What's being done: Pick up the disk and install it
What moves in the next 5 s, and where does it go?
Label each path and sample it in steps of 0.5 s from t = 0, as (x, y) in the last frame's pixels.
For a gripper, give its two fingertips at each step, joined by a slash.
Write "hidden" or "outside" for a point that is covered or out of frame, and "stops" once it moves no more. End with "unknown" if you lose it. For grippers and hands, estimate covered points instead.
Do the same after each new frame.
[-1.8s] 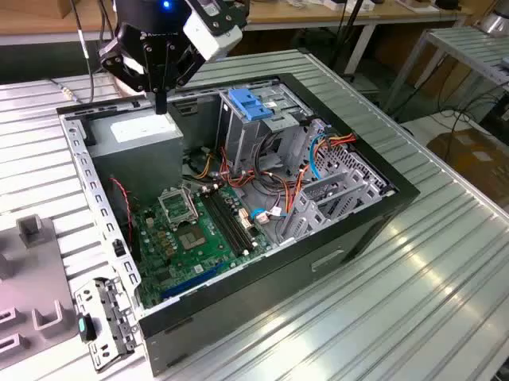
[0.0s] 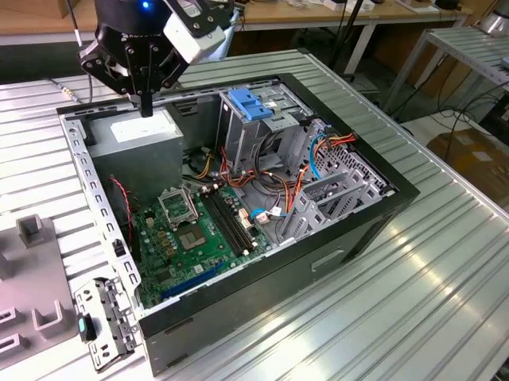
gripper: (145, 116)/(145, 116) (141, 117)/(141, 117) (135, 118)/(135, 118) (130, 119)/(129, 120) (124, 121)/(124, 121) (118, 122)/(118, 122) (104, 124)/(104, 124) (92, 124)/(92, 124) (79, 125)/(79, 125) (68, 127)/(68, 127) (58, 129)/(58, 129)

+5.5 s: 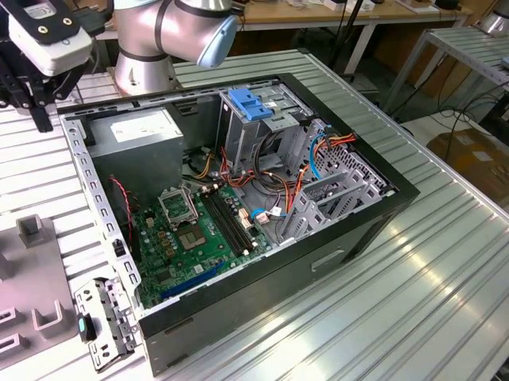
gripper: (46, 131)/(45, 131) (34, 133)/(34, 133) (20, 136)/(19, 136) (3, 140)/(2, 140) outside outside outside outside outside outside outside

